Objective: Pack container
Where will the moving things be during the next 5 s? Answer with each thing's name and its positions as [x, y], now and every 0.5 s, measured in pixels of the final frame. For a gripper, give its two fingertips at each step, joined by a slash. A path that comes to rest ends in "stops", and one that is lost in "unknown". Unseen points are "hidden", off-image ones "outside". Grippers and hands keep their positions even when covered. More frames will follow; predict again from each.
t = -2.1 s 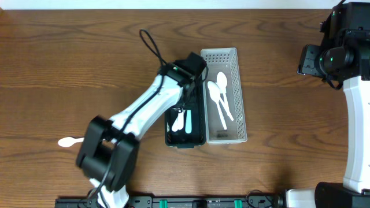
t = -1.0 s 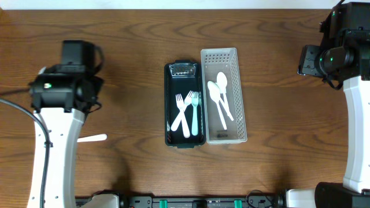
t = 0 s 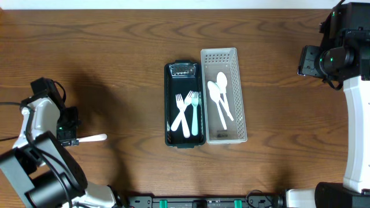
white plastic spoon: [82, 140] [82, 140] [82, 140] [86, 119] [91, 98] [144, 95] [177, 98] [178, 105] stops
robot's left gripper: [72, 143]/[72, 122] [77, 146]/[78, 125] [77, 142]/[78, 130] [78, 136]/[78, 135] [87, 95]/[88, 94] [159, 70]/[160, 70] [183, 92]/[184, 93] [176, 97]/[189, 102] [142, 28]/[175, 35] [83, 18]/[116, 15] [93, 39]/[125, 36]
robot's right gripper: [302, 63]/[324, 67] [302, 63]/[324, 67] [302, 64]/[324, 68] [302, 64]/[324, 68] [302, 62]/[324, 66] [312, 62]/[332, 68] [309, 62]/[329, 68] [309, 60]/[328, 66] [292, 3]/[326, 7] outside [287, 18]/[325, 17]

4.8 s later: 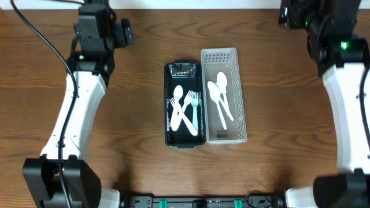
robot's left gripper: [92, 26]/[124, 24] [99, 62]/[129, 60] [107, 90]/[140, 95] [91, 97]/[127, 99] [96, 104]/[132, 109] [102, 110]/[136, 116] [108, 127]/[139, 134] [110, 144]/[139, 152] stops
robot's right gripper: outside [283, 59]/[316, 60] [298, 84]/[335, 90] [297, 91]/[334, 96] [279, 124]/[312, 124] [275, 141]/[306, 140] [276, 141]/[308, 139] [282, 118]/[318, 118] [276, 119]/[307, 122] stops

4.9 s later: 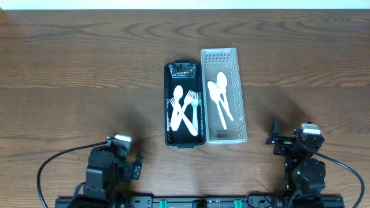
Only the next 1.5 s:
robot's left gripper: [110, 145]/[139, 152] [103, 129]/[135, 135] [102, 115]/[134, 119] [102, 116]/[133, 118]

